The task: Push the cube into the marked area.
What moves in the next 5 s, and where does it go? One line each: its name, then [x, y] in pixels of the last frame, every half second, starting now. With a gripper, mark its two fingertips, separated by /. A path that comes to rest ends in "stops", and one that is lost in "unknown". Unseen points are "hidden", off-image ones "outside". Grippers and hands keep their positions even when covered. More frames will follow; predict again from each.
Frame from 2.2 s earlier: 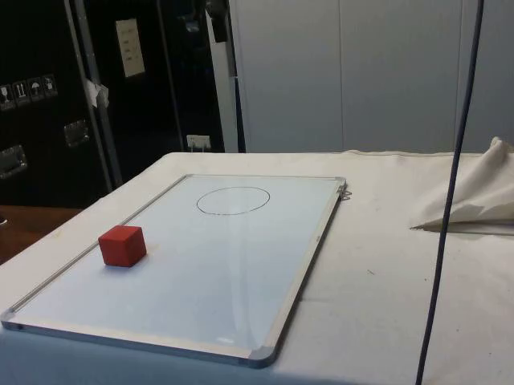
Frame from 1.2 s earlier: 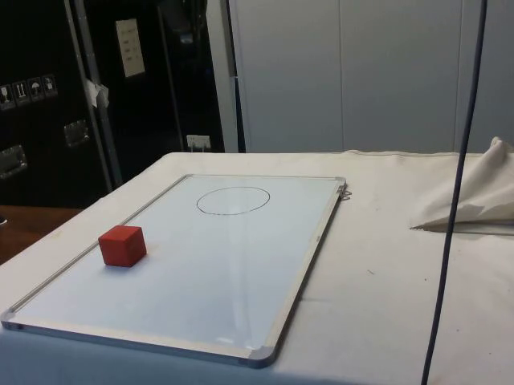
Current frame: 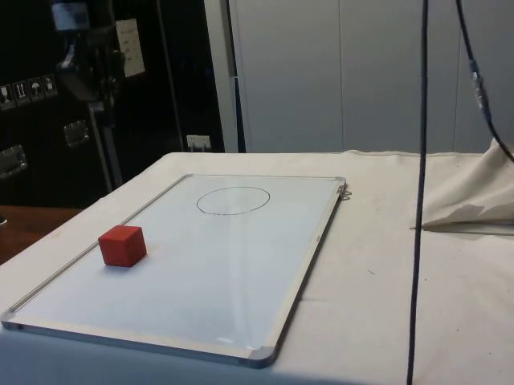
red cube: [122, 245] [122, 245] [122, 245] [122, 245] [122, 245] [128, 242] [134, 239] [148, 229] [162, 219] [168, 212] [178, 206]
gripper: [105, 126]/[108, 124] [72, 162]/[76, 160] [72, 197]/[75, 194] [71, 231]/[74, 229] [71, 265]/[74, 263] [92, 257]/[95, 254] [114, 249]/[117, 246] [132, 238]/[135, 235] [147, 226]/[150, 223] [152, 217]/[155, 214] [160, 207]/[162, 204]

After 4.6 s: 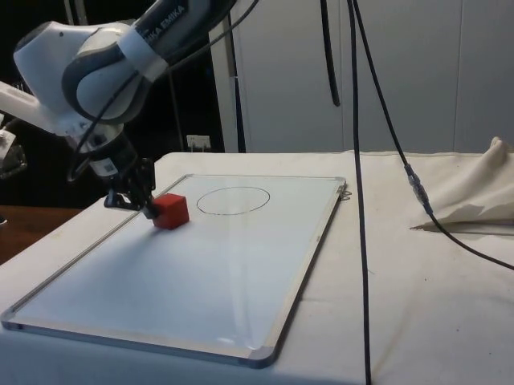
red cube: [169, 211] [180, 205] [194, 200] [209, 197] [220, 195] stops
gripper: [153, 216]/[156, 213] [161, 205]/[164, 201] [175, 197]/[177, 194] [193, 201]/[195, 198] [203, 199]/[206, 195] [193, 184]/[195, 181] [175, 178]/[178, 175] [162, 170]/[164, 166] [155, 167]/[158, 164] [149, 165]/[152, 162] [146, 165]/[148, 162]

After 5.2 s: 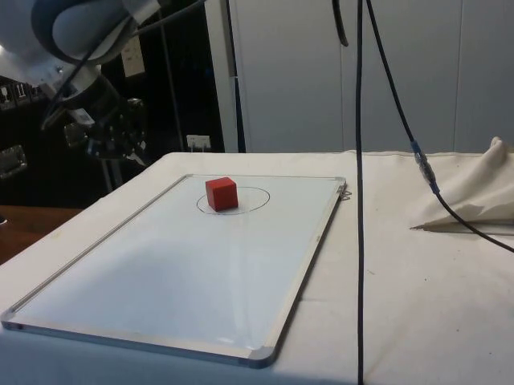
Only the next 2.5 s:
gripper: [145, 164]/[147, 161] [141, 164]/[144, 160] [131, 170]/[133, 167] [118, 174]/[120, 171] [107, 176]/[110, 173] [98, 177]/[101, 174]

